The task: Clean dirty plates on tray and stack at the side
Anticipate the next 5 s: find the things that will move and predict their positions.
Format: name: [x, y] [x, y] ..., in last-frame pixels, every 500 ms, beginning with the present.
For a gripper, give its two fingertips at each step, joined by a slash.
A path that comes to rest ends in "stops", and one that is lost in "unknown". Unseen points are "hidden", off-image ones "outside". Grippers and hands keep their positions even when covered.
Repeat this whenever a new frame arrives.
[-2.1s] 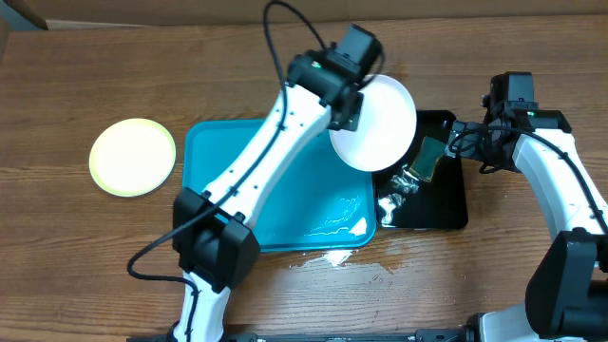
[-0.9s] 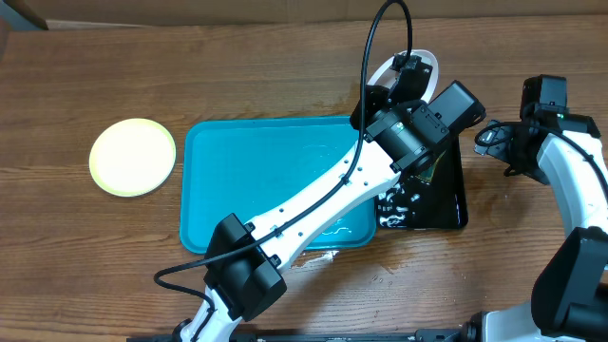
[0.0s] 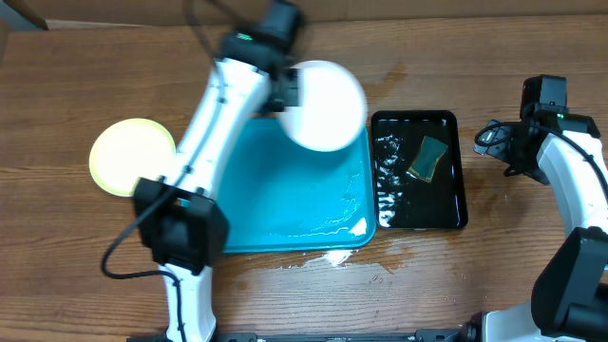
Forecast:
white plate: [321, 105] [170, 104] [112, 119] [127, 152] [130, 159] stops
robot's left gripper: [270, 105]/[271, 105] [127, 127]/[127, 127] [80, 148]/[80, 148] [61, 172]/[92, 133] [80, 163]/[111, 124] stops
robot's right gripper: [488, 148]/[532, 168] [488, 148]/[532, 168] [488, 148]/[532, 168] [488, 148]/[532, 168] [488, 148]/[532, 168] [488, 148]/[532, 168] [488, 148]/[532, 168] [524, 118]/[575, 145] [568, 163]/outside [587, 198]/outside [484, 178]/[534, 181]

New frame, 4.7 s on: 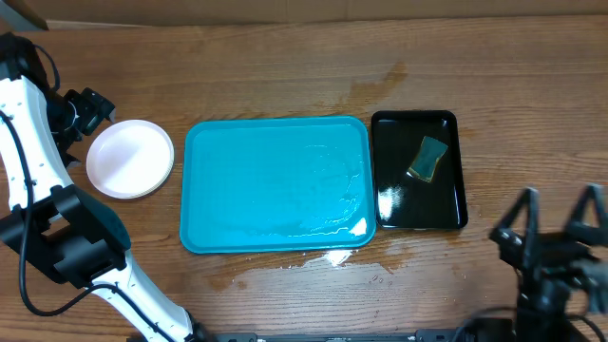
robot's left gripper: [82, 161]/[112, 122] [82, 161]/[112, 122] [82, 161]/[112, 122] [82, 161]/[112, 122] [81, 160]/[112, 121] [121, 111]/[173, 76] [139, 178]/[200, 157] [123, 158]/[174, 140] [114, 178]/[164, 173] [137, 192]/[182, 183] [151, 211]/[193, 194]
robot's right gripper: [528, 187]/[588, 184] [467, 184]/[513, 190] [464, 187]/[509, 194] stops

